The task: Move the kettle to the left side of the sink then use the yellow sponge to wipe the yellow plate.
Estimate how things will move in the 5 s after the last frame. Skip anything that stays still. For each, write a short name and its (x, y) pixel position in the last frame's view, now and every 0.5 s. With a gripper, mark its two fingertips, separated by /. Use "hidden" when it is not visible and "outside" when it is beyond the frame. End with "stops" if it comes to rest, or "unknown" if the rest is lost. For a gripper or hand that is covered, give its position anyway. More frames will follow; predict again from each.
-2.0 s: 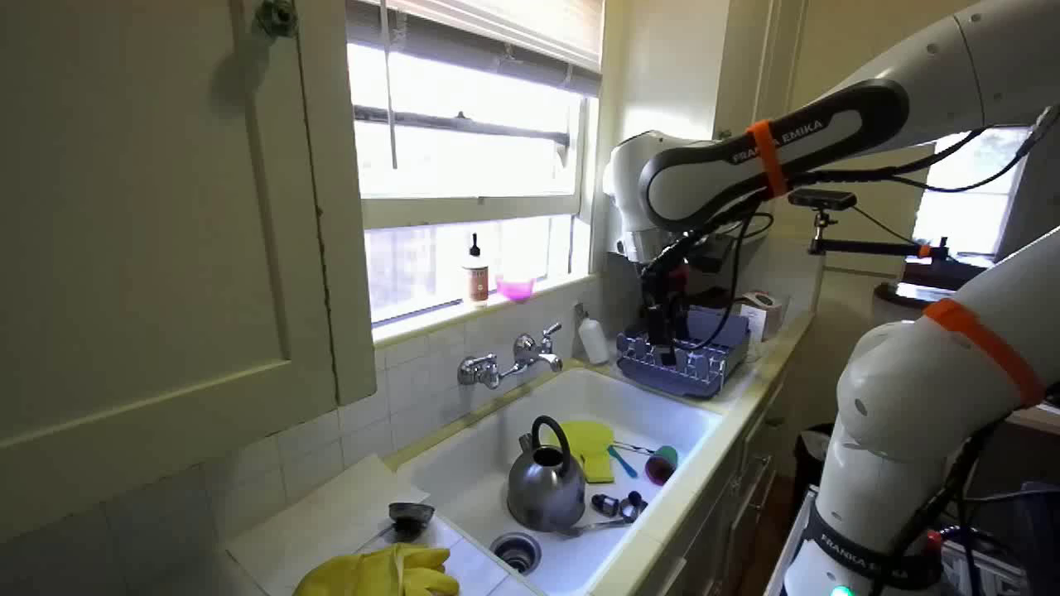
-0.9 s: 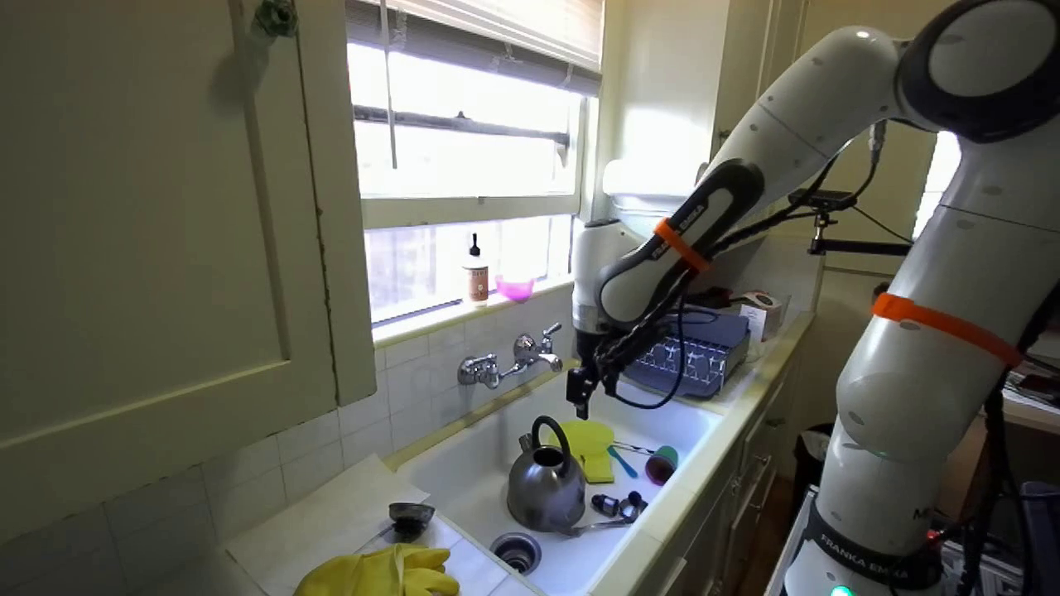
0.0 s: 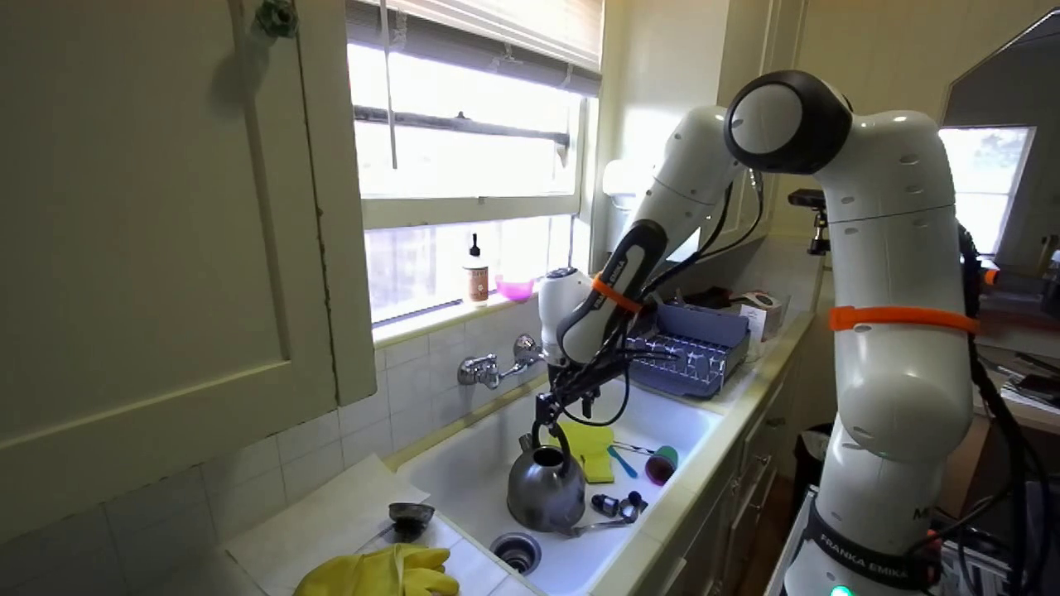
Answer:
steel kettle: (547, 485) (547, 485) (547, 485) (547, 485) (543, 492) (528, 499) (516, 512) stops
gripper: (586, 416)/(555, 434) (573, 412)/(542, 427) (569, 417)/(549, 429) (559, 431)/(538, 444) (546, 454)/(542, 456) (530, 470)/(528, 471) (517, 480)/(516, 481) (519, 466)/(505, 477) (560, 430)/(530, 447) (609, 413)/(577, 424) (629, 409)/(598, 418)

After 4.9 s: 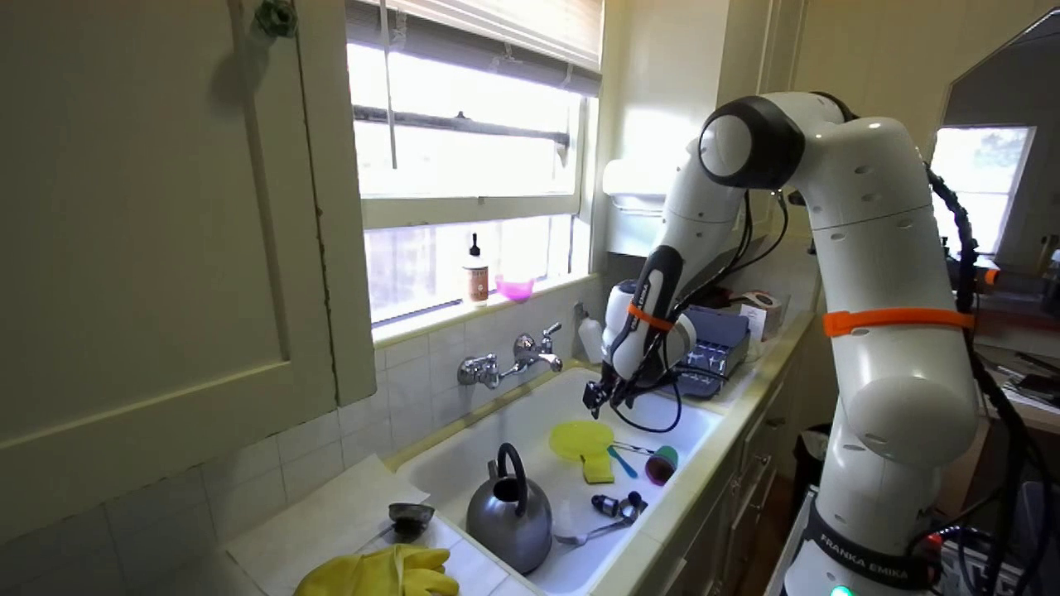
yellow sponge: (598, 469) (598, 469) (598, 469) (598, 469) (598, 469) (598, 468) (596, 467) (595, 464) (598, 465) (609, 446) (603, 430)
gripper: (626, 407)/(595, 417) (635, 421)/(604, 430) (636, 423)/(605, 432) (626, 437)/(598, 449) (613, 446)/(586, 460) (604, 458)/(581, 474) (592, 468)/(582, 476) (581, 464)/(581, 464) (587, 463)/(586, 464) (599, 438)/(598, 438) (594, 420)/(594, 420)

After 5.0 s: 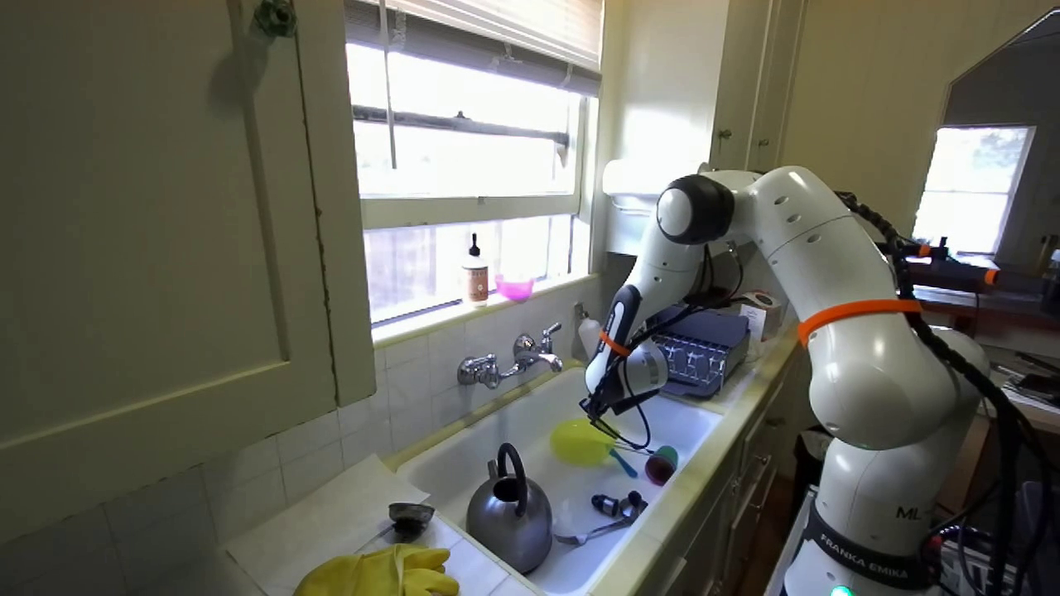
yellow sponge: (603, 430) (597, 436) (592, 446) (574, 439) (578, 440) (582, 445) (574, 446) (577, 443) (584, 445) (574, 445) (573, 445)
gripper: (594, 420)/(594, 420) (588, 422)/(587, 423) (582, 434)/(582, 435) (557, 430)/(556, 430) (565, 426)/(564, 427) (576, 435)/(576, 436) (559, 444)/(559, 445) (569, 432)/(569, 432) (575, 439)/(575, 440) (562, 441)/(561, 442) (571, 428)/(570, 429)

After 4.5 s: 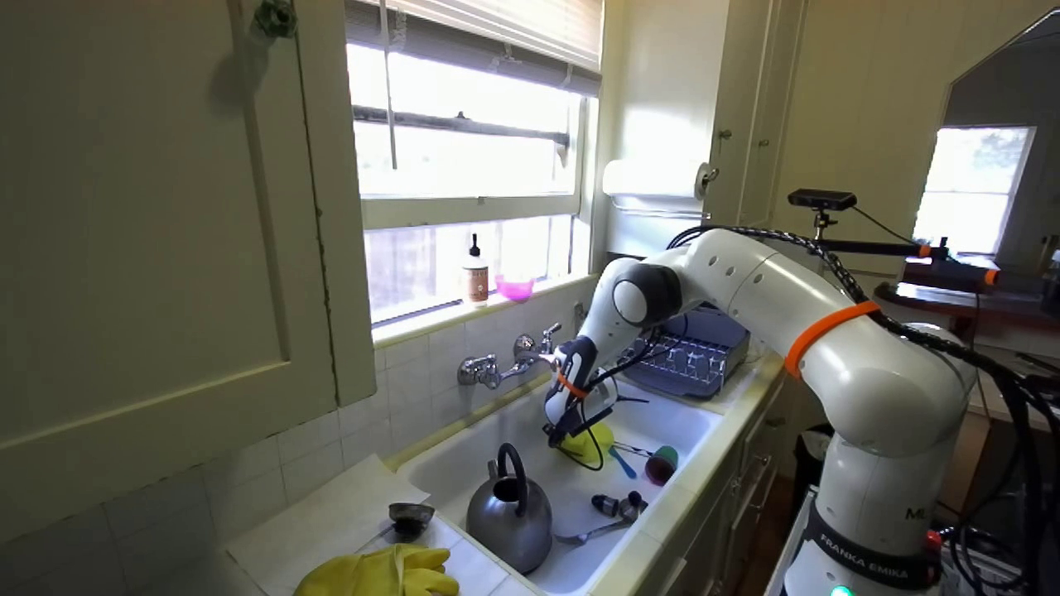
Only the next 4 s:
yellow sponge: (573, 445) (573, 445) (573, 444) (574, 444) (575, 445) (575, 445) (577, 444) (588, 445) (596, 444)

